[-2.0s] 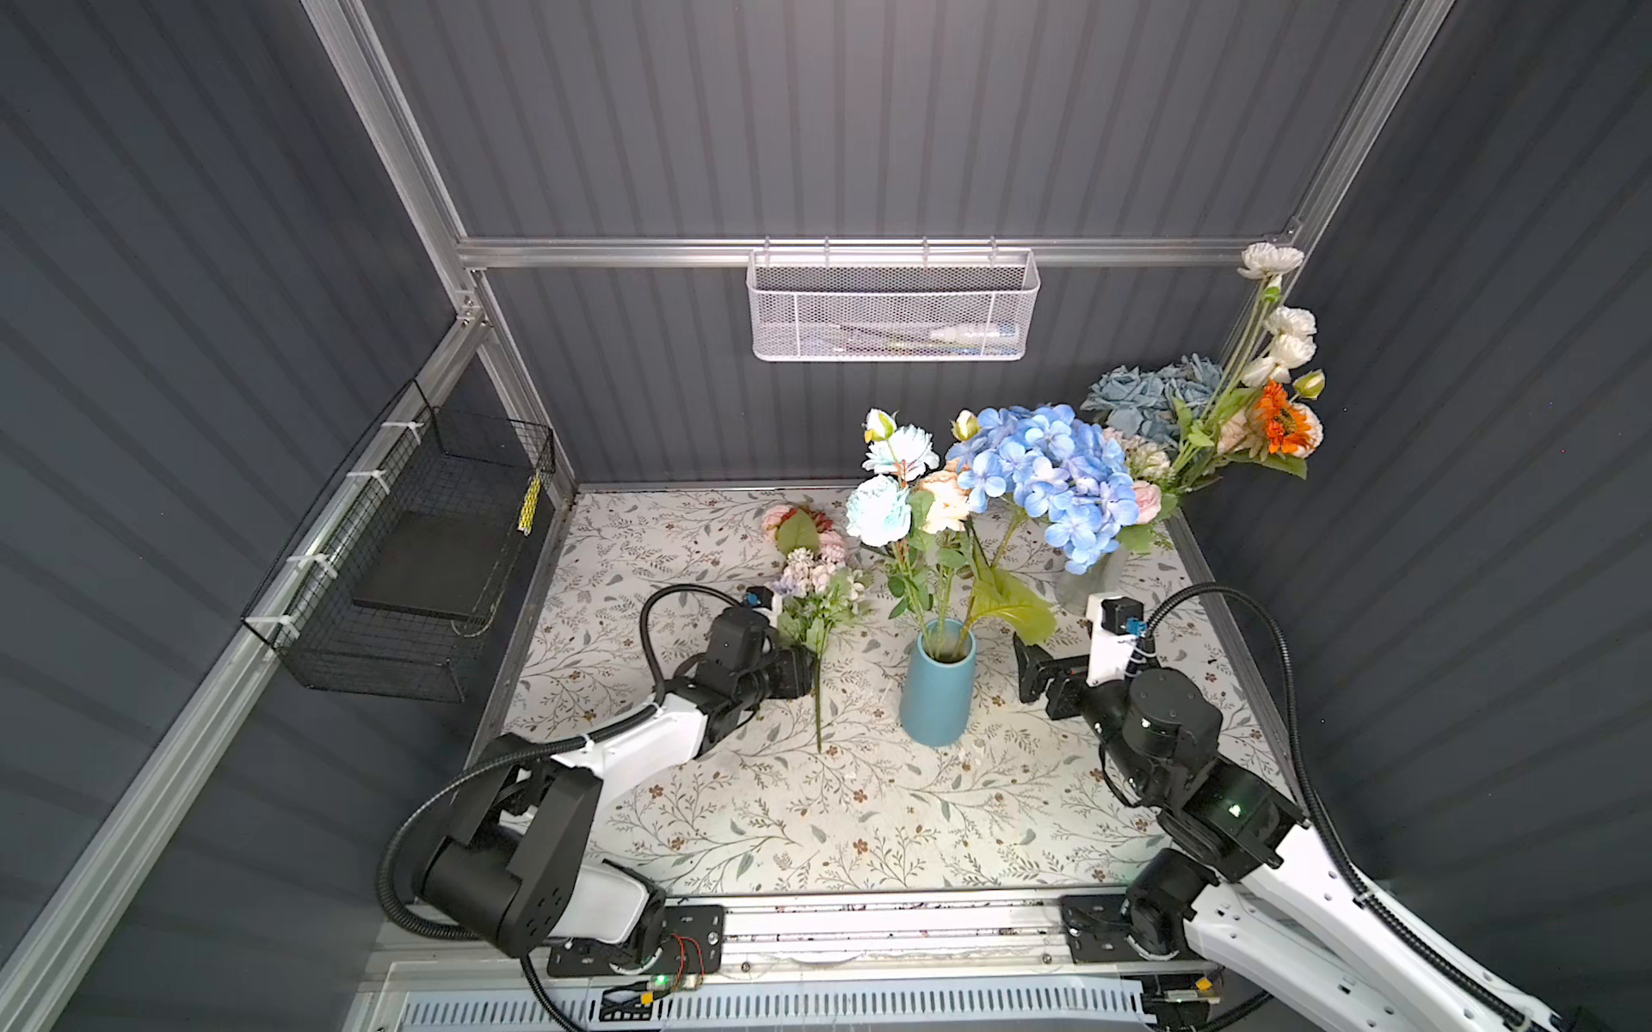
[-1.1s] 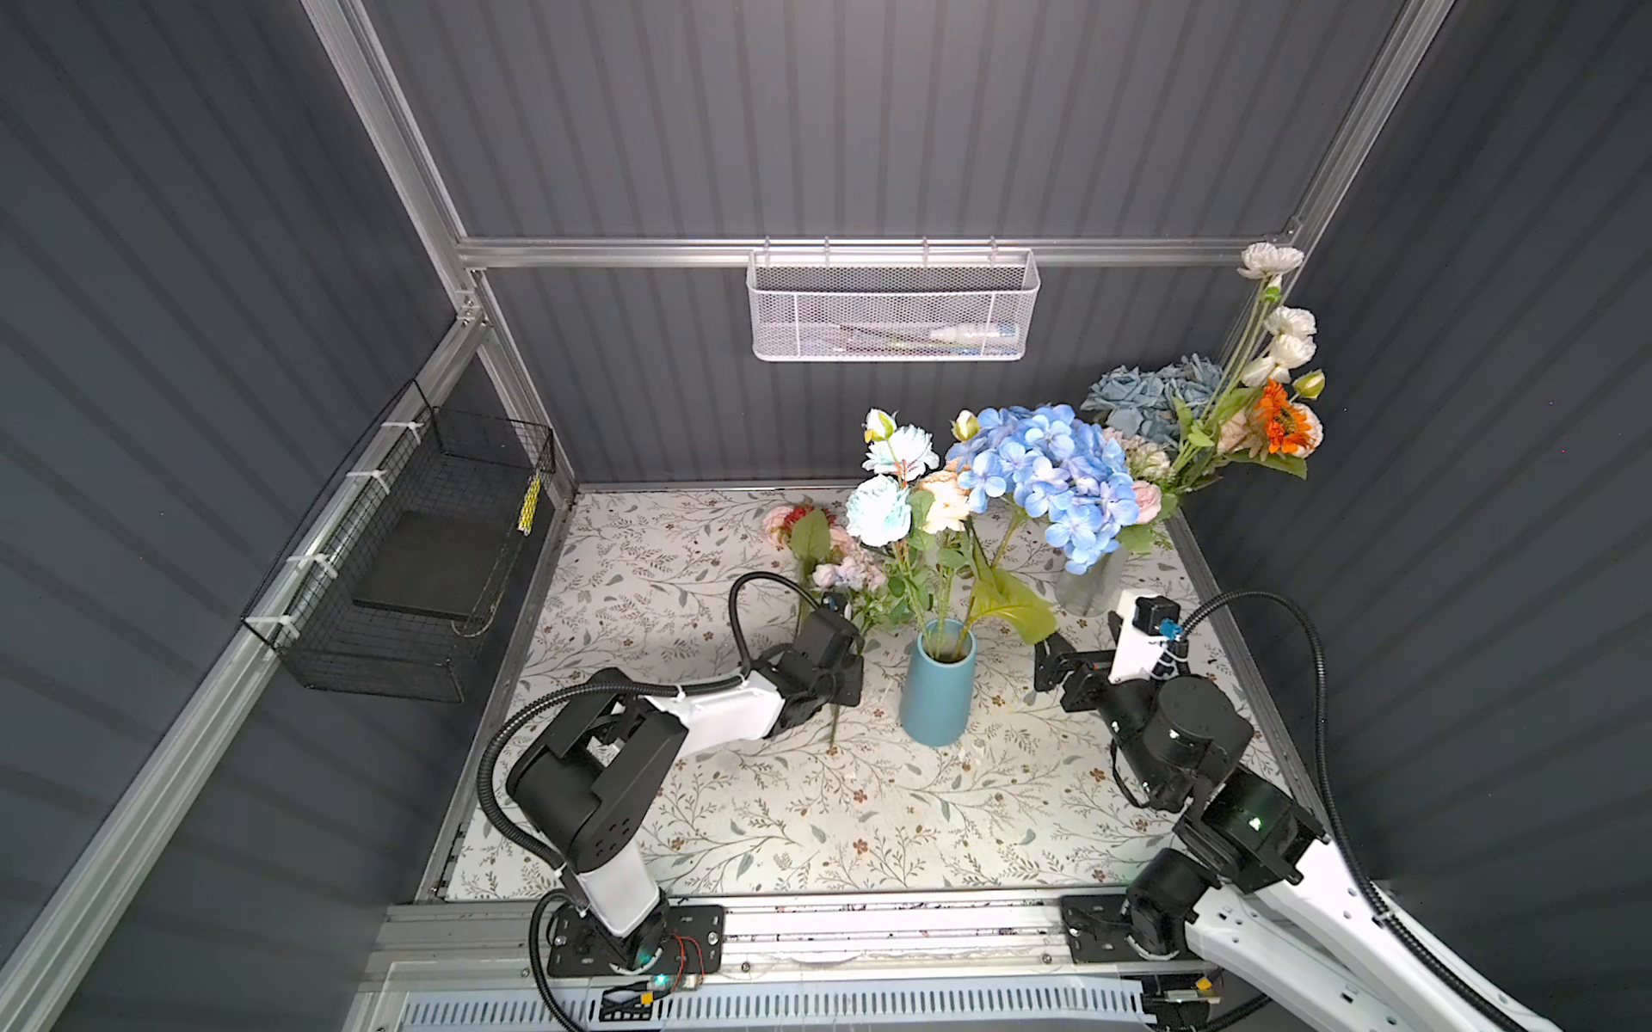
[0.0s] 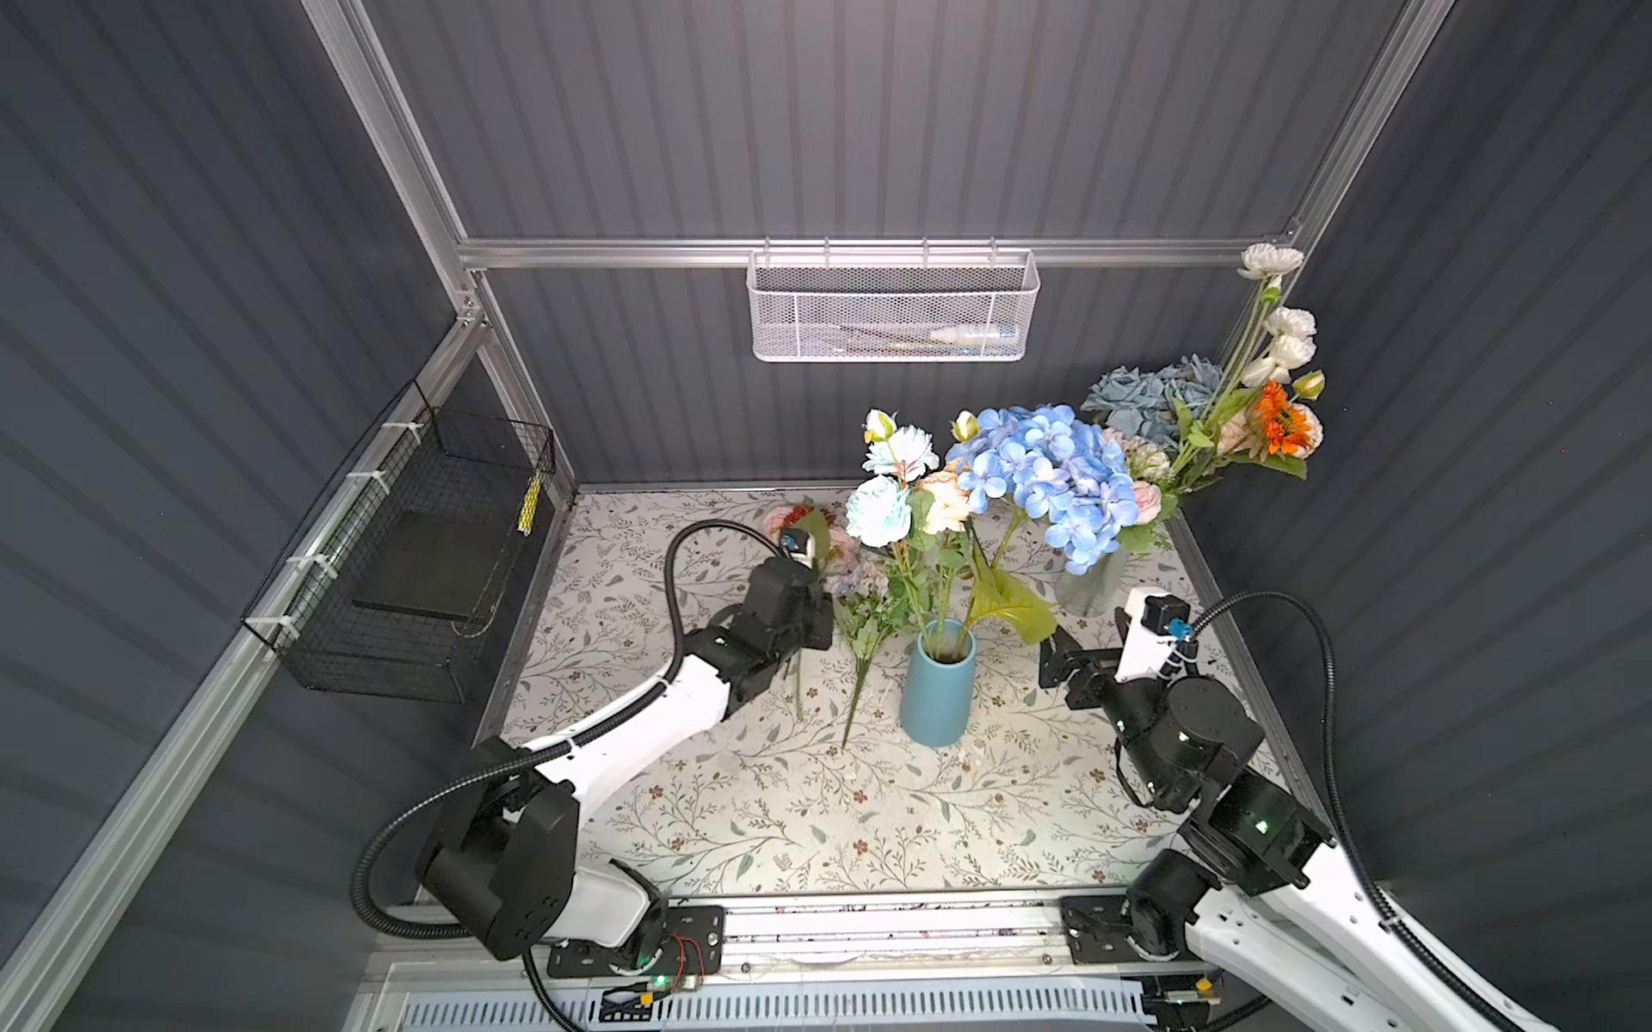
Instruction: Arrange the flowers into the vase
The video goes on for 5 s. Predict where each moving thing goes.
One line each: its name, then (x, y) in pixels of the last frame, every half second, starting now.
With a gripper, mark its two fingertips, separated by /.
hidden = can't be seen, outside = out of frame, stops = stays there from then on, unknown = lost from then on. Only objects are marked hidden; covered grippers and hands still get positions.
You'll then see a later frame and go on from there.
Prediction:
red flower with green leaves: (805, 562) (805, 562) (805, 562) (805, 562) (772, 521) (755, 474) (837, 446) (919, 418) (971, 441) (1022, 464) (982, 494)
left gripper: (829, 604)/(826, 640) (798, 632)/(795, 663) (804, 643)/(799, 672) (803, 653)/(800, 665) (785, 626)/(786, 632) (778, 595)/(783, 600) (834, 589)/(838, 596) (891, 583)/(893, 591) (907, 592)/(930, 623) (924, 601)/(968, 655) (832, 581)/(890, 607)
right gripper: (1045, 627)/(1118, 609) (1045, 622)/(1118, 604) (1048, 620)/(1118, 604) (1050, 617)/(1120, 604) (1049, 610)/(1122, 599) (1040, 601)/(1111, 588) (999, 585)/(1051, 560) (958, 570)/(991, 531) (955, 559)/(974, 537) (953, 547)/(958, 542) (941, 571)/(948, 566)

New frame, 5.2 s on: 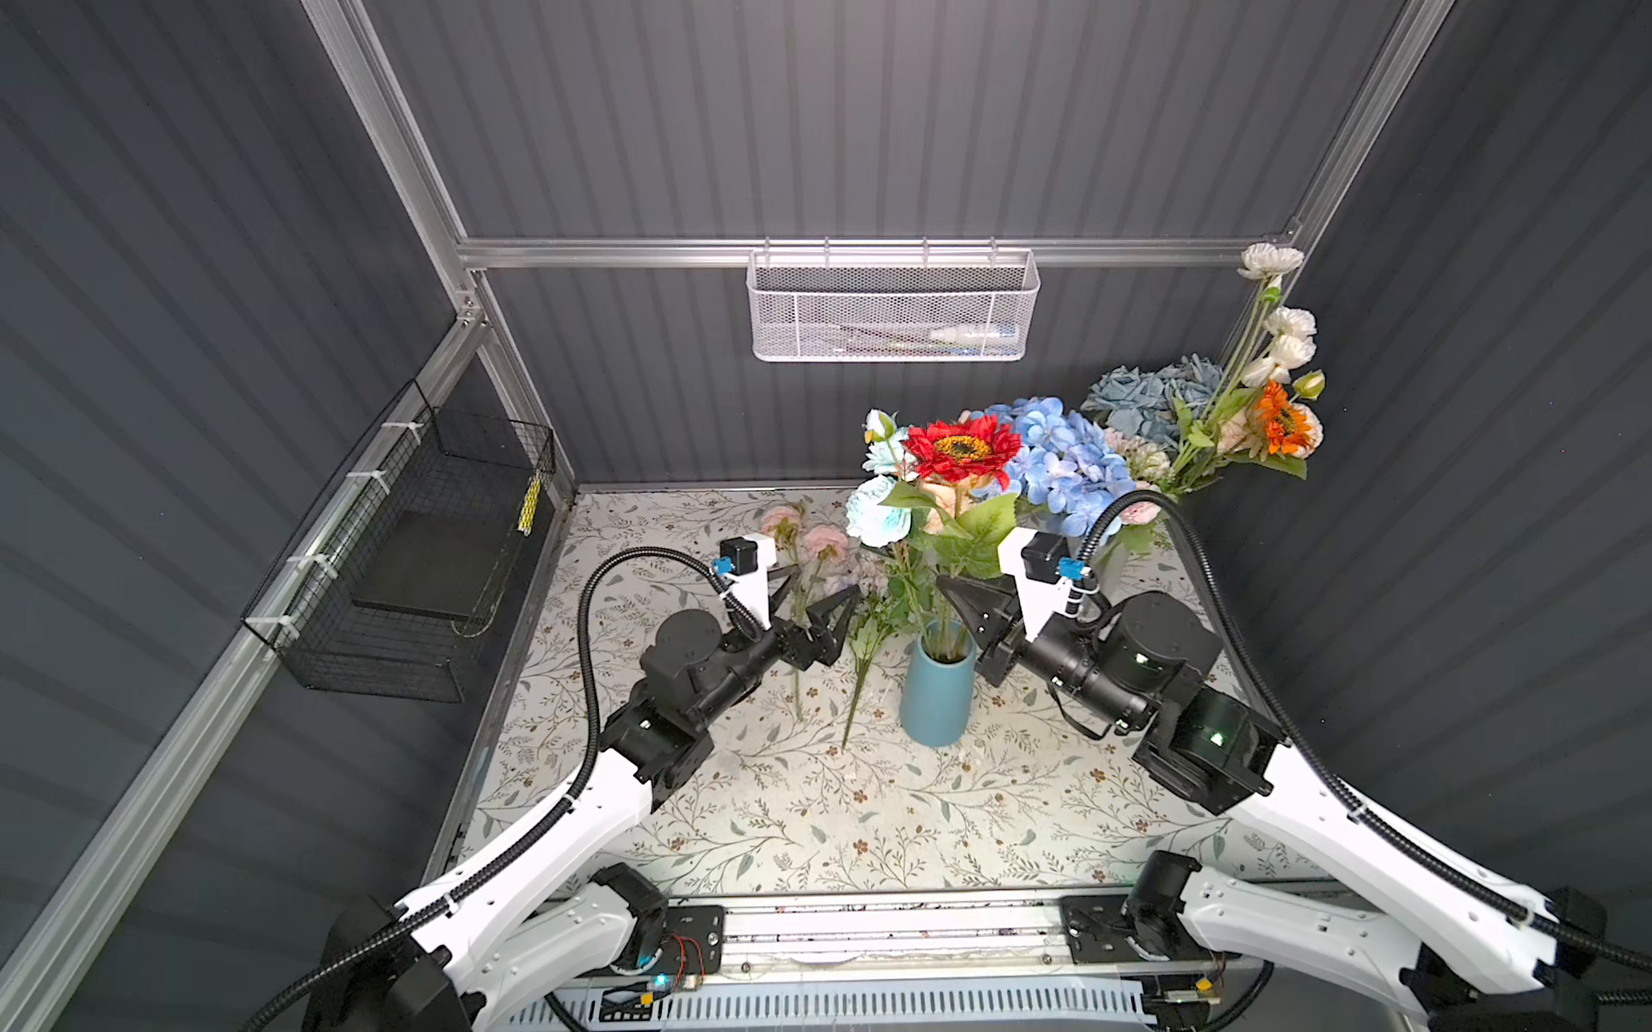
red flower with green leaves: (965, 506) (927, 529) (936, 547) (942, 571) (939, 599) (934, 611) stops
pale pink peony stem: (803, 573) (803, 573) (803, 573) (803, 573) (803, 573) (803, 573) (803, 573) (807, 573) (817, 572) (787, 530) (749, 480)
left gripper: (795, 573)/(860, 588) (777, 573)/(834, 578) (798, 579)/(852, 586) (799, 585)/(851, 589) (782, 590)/(829, 588) (781, 595)/(814, 596) (783, 612)/(806, 617) (791, 638)/(810, 642) (801, 650)/(809, 653) (785, 622)/(791, 625) (763, 587)/(771, 590)
right gripper: (937, 580)/(945, 575) (921, 591)/(929, 586) (926, 612)/(934, 607) (928, 630)/(945, 618) (932, 646)/(969, 619) (960, 657)/(1013, 624) (1005, 641)/(1072, 619) (1030, 617)/(1106, 606) (1040, 611)/(1120, 606) stops

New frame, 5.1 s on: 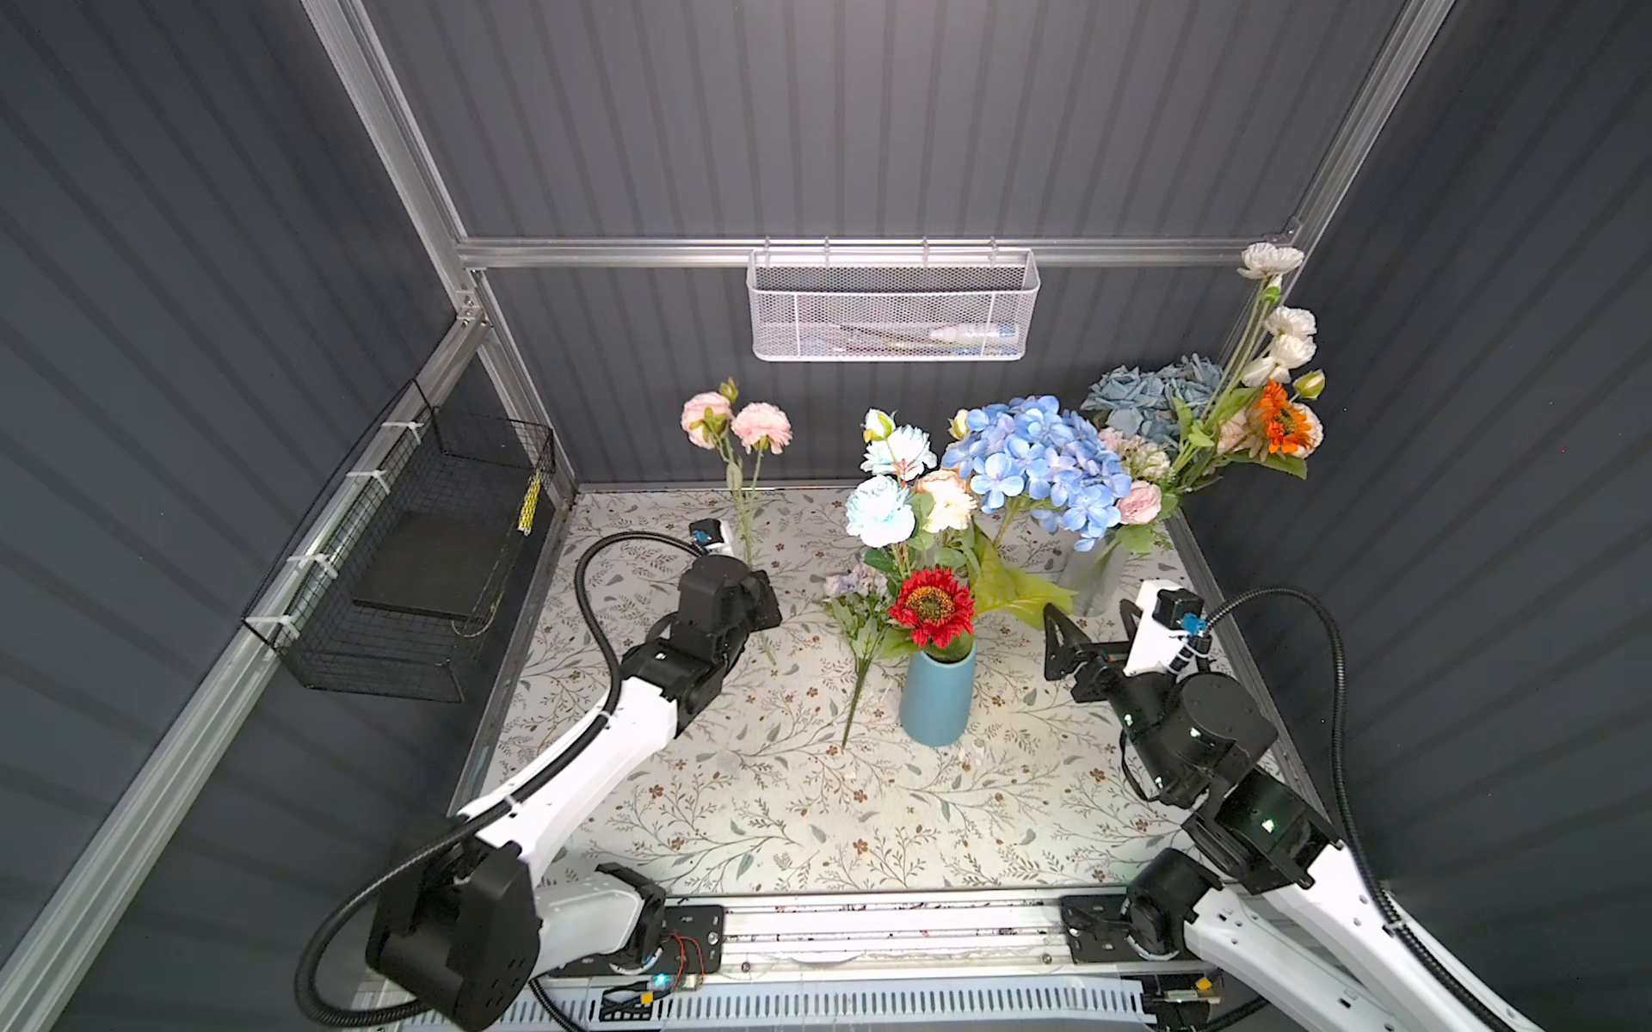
pale pink peony stem: (741, 470) (749, 388) (877, 356) (1040, 425) (1084, 446) (1097, 448) (1115, 457) (1135, 472) (1148, 474) (1154, 475) (1142, 482)
left gripper: (759, 580)/(767, 583) (767, 536)/(775, 538) (853, 550)/(857, 557) (941, 600)/(943, 608) (949, 601)/(968, 631) (939, 588)/(977, 647) (913, 596)/(960, 654) (877, 618)/(925, 655) (885, 628)/(933, 655) (895, 608)/(941, 626) (881, 589)/(931, 599)
right gripper: (1045, 604)/(1123, 599) (1032, 603)/(1099, 578) (984, 602)/(1026, 560) (961, 595)/(1003, 553) (960, 588)/(990, 559) (964, 581)/(976, 567) (979, 576)/(984, 569) (1000, 574)/(1008, 568) (1012, 568)/(1020, 563) (1016, 563)/(1024, 558) (1003, 561)/(1011, 556)

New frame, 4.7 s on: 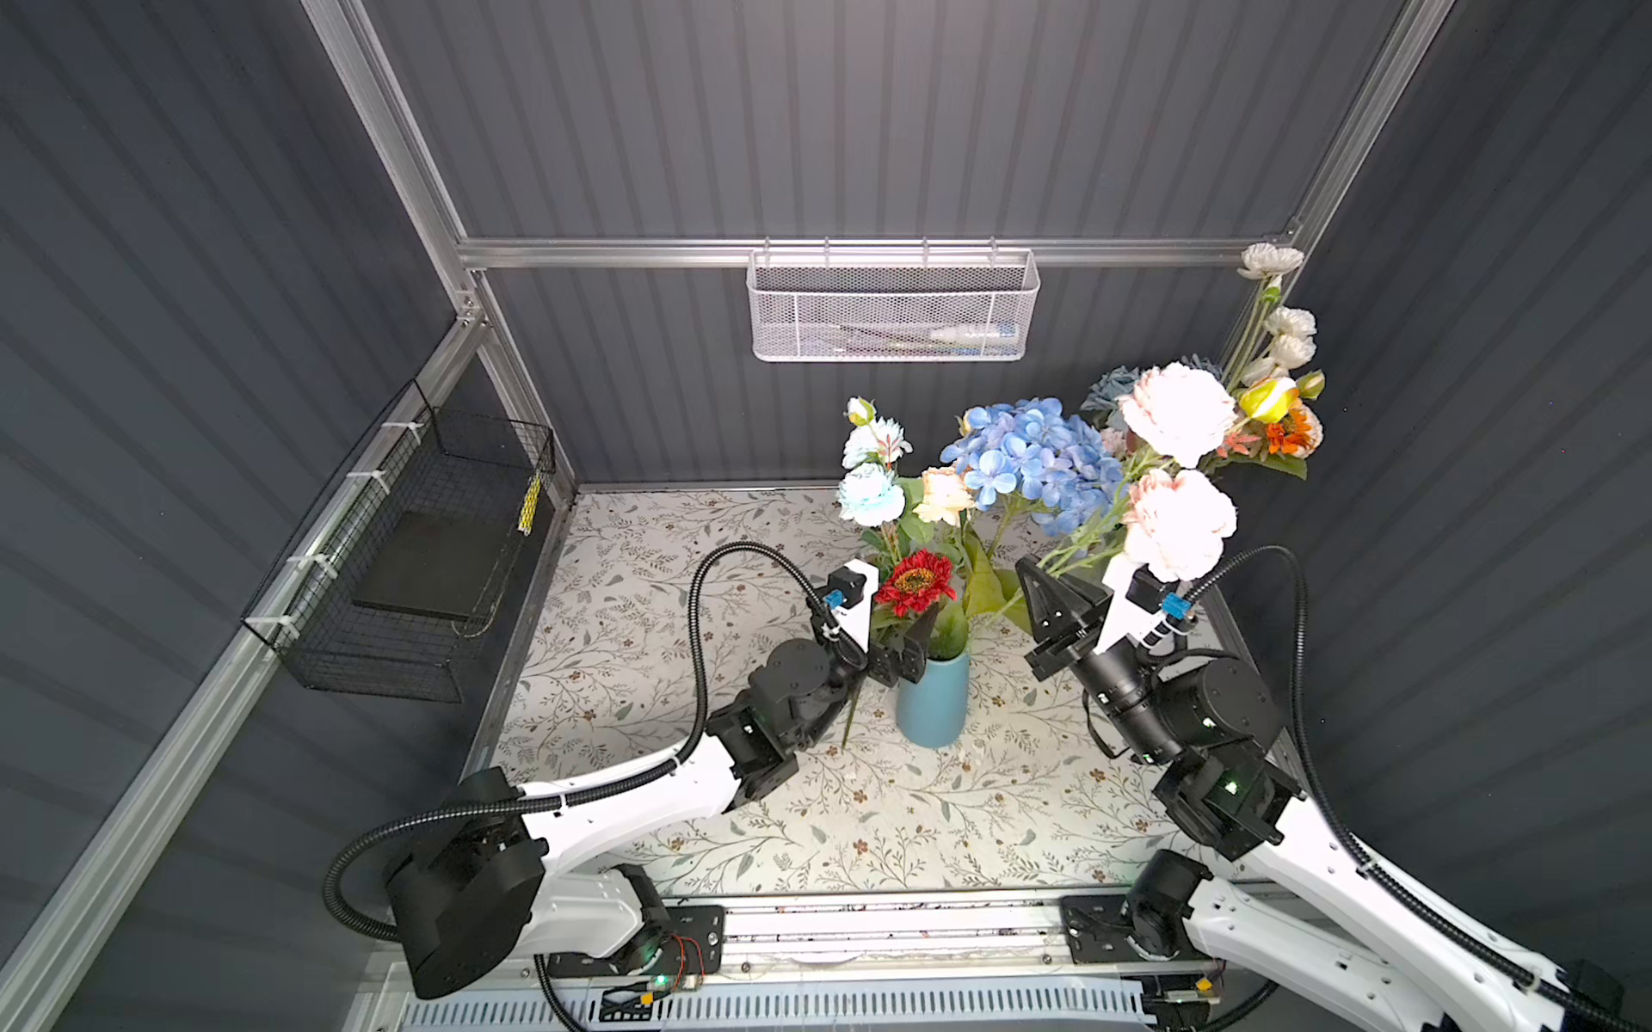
red flower with green leaves: (921, 599) (916, 588) (916, 588) (916, 588) (918, 588) (919, 588) (916, 591) (911, 611) (907, 626) stops
pale pink peony stem: (1156, 477) (1133, 485) (1084, 510) (1039, 539) (1024, 573) (1020, 580) (1007, 580) (971, 591) (976, 606) (985, 614) (994, 617)
blue hydrangea: (1032, 495) (1043, 519) (1045, 521) (1052, 525) (1055, 526) (1053, 526) (1051, 526) (1056, 521) (1041, 510) stops
pale blue flower stem: (878, 493) (916, 480) (916, 480) (916, 480) (916, 480) (916, 480) (916, 480) (919, 485) (886, 505) (872, 513) (872, 513)
left gripper: (891, 593)/(937, 606) (875, 586)/(927, 593) (875, 586)/(927, 593) (875, 586)/(927, 593) (875, 586)/(927, 593) (875, 586)/(927, 593) (875, 586)/(927, 593) (862, 586)/(919, 596) (774, 600)/(834, 603) (778, 628)/(828, 633) (835, 661)/(867, 672)
right gripper: (1017, 562)/(1025, 557) (994, 560)/(1001, 555) (974, 582)/(982, 577) (958, 613)/(966, 608) (963, 630)/(988, 614) (983, 645)/(1038, 614) (983, 614)/(1038, 604) (965, 632)/(1017, 611) (991, 652)/(1043, 619) (1014, 669)/(1071, 635) (1033, 676)/(1099, 650)

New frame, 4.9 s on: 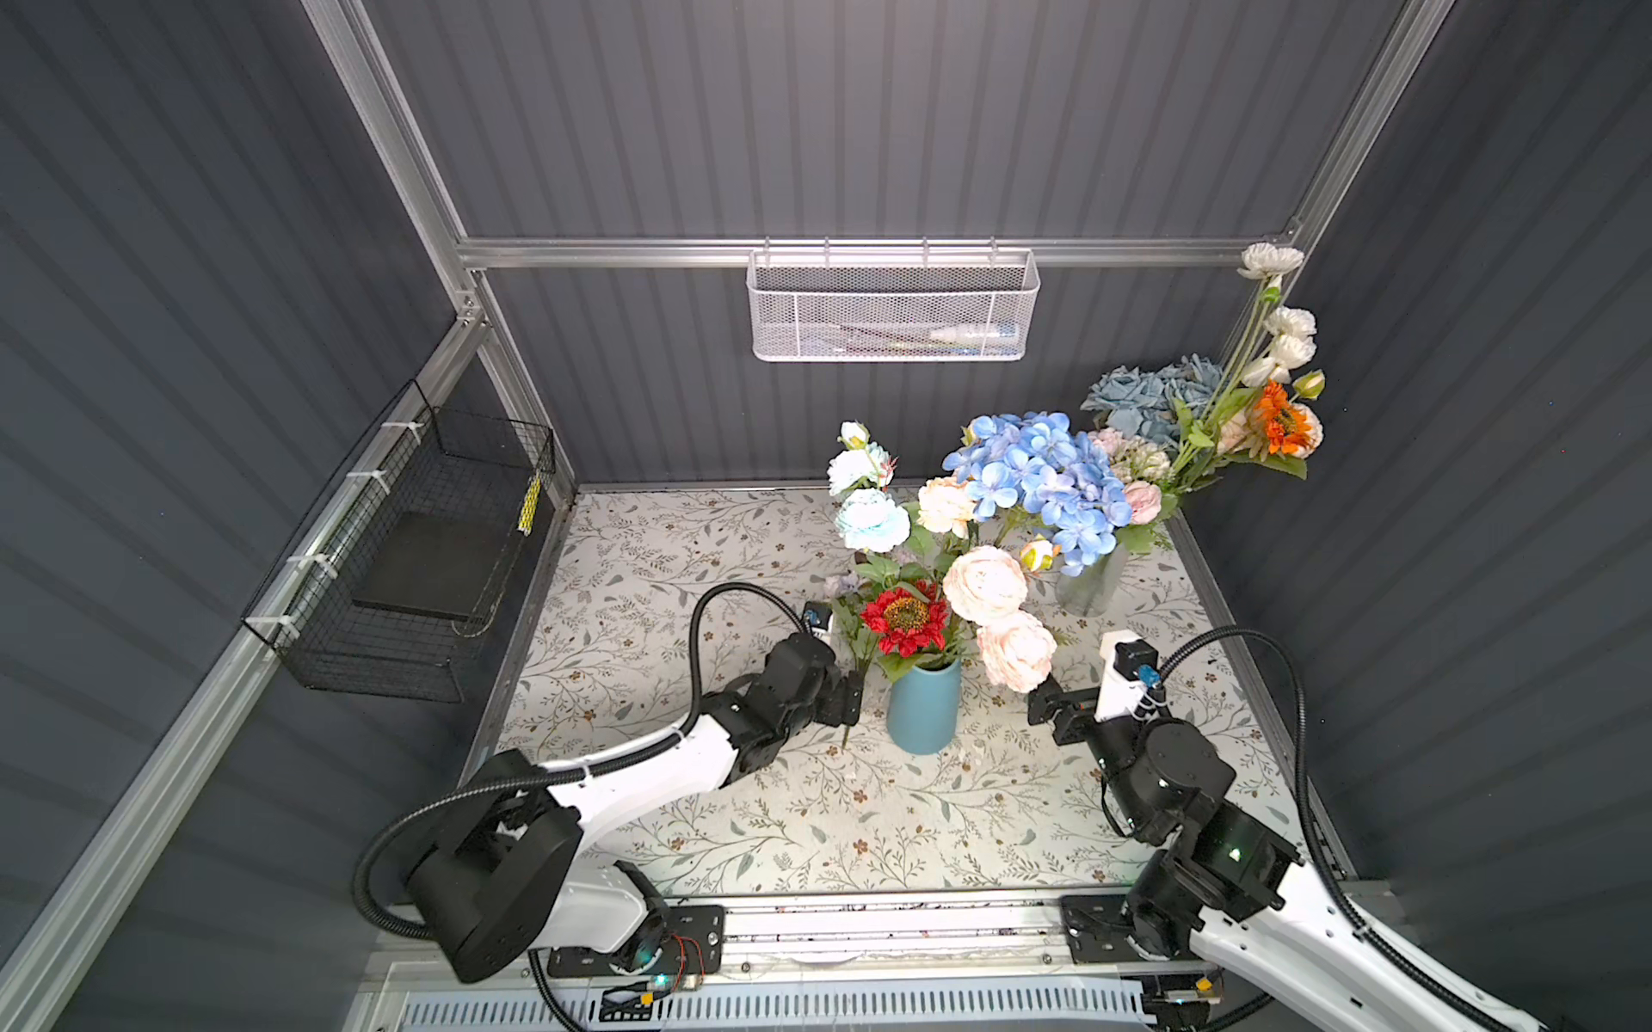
lilac and white bouquet: (865, 627) (865, 627) (869, 625) (843, 581) (780, 510) (753, 469) (785, 461) (902, 452) (1005, 478) (1033, 495) (1045, 503)
left gripper: (831, 658)/(865, 668) (848, 675)/(875, 685) (858, 681)/(867, 687) (843, 648)/(850, 651) (798, 600)/(805, 603) (785, 573)/(792, 575) (813, 565)/(820, 569) (893, 560)/(897, 568) (967, 587)/(969, 595) (985, 605)/(985, 612) (981, 600)/(989, 622)
right gripper: (1030, 681)/(1094, 653) (1045, 655)/(1116, 640) (1052, 634)/(1129, 627) (1045, 627)/(1118, 614) (1031, 665)/(1096, 641) (977, 685)/(1037, 657) (959, 674)/(1020, 646) (1040, 657)/(1100, 618) (1035, 611)/(1075, 574) (984, 600)/(1013, 582) (988, 602)/(995, 594)

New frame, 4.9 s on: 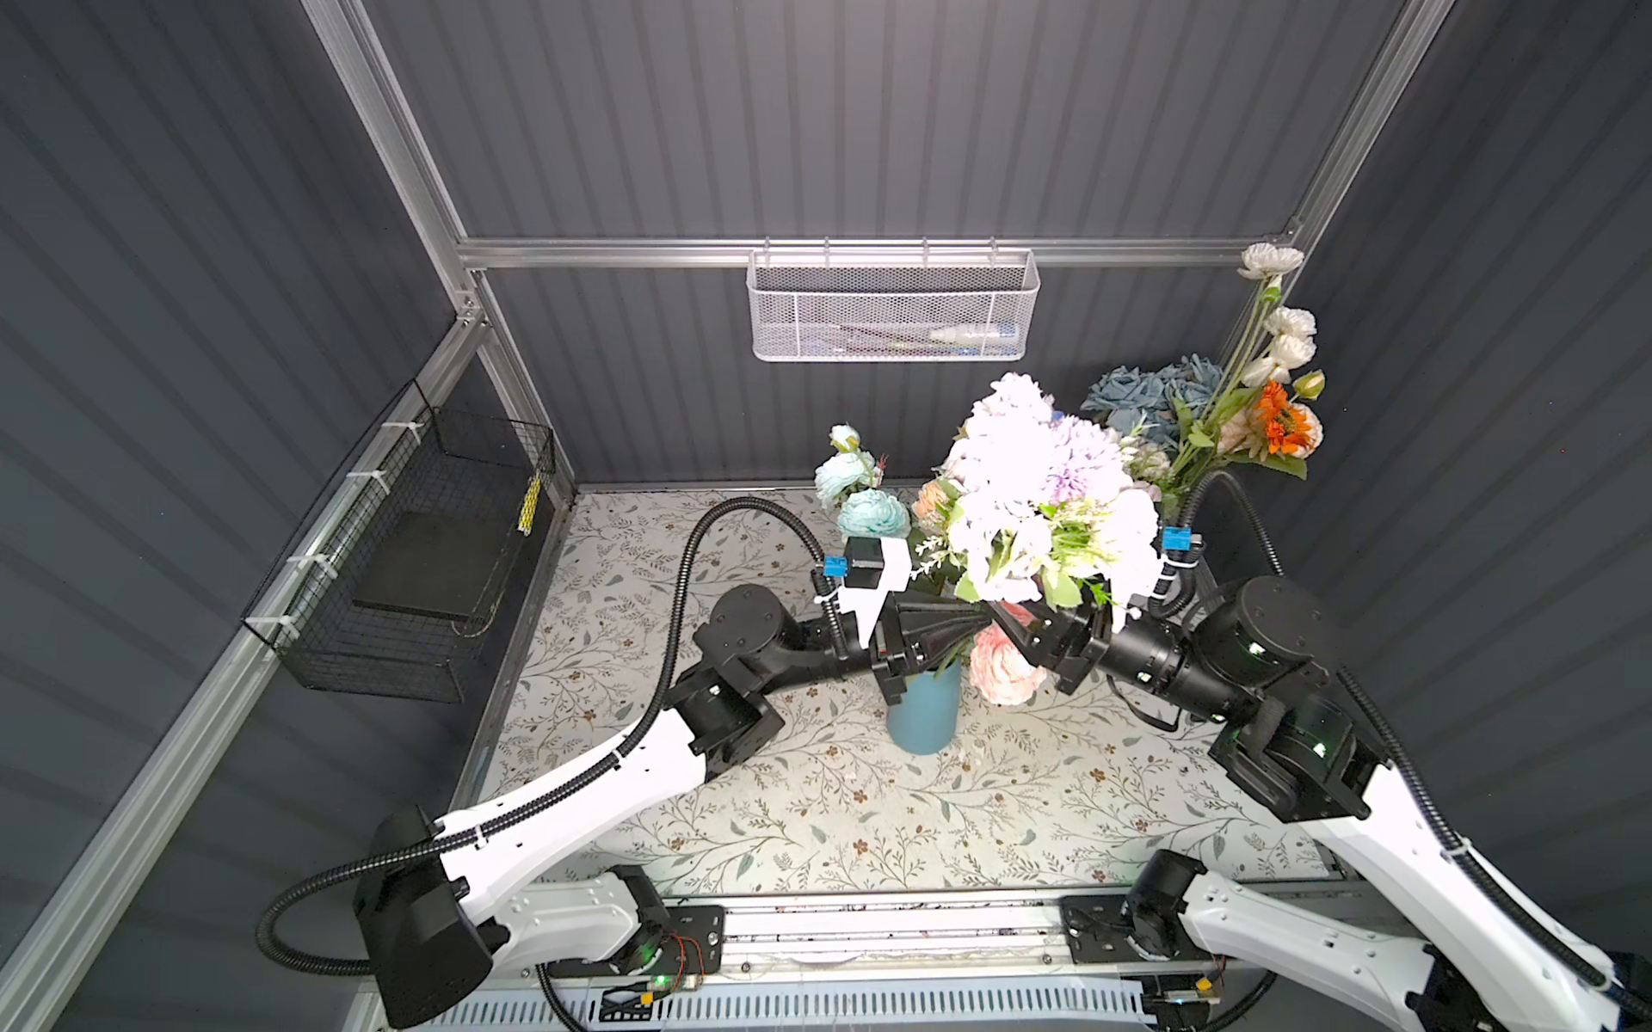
pale pink peony stem: (1001, 624) (1001, 624) (1001, 624) (1009, 615) (1015, 616) (1011, 615) (1003, 606) (999, 597) stops
lilac and white bouquet: (1045, 503) (1043, 501) (976, 557) (943, 602) (920, 619) (903, 633) (906, 648) (923, 658) (940, 673) (945, 676) (953, 645)
blue hydrangea: hidden hidden (1035, 506) (1033, 502) (1029, 499) (1021, 495) (1020, 491) (1019, 487) stops
left gripper: (991, 609)/(991, 617) (939, 562)/(978, 645) (803, 614)/(870, 658) (847, 636)/(901, 682) (863, 626)/(914, 664) (862, 614)/(914, 645) (866, 609)/(915, 641) stops
right gripper: (989, 604)/(996, 596) (983, 596)/(991, 588) (965, 650)/(973, 642) (952, 676)/(958, 668) (938, 679)/(945, 671) (927, 678)/(935, 670) (927, 684)/(934, 676) (932, 688)/(941, 679) (937, 692)/(951, 679) (934, 699)/(965, 671) (950, 704)/(994, 666)

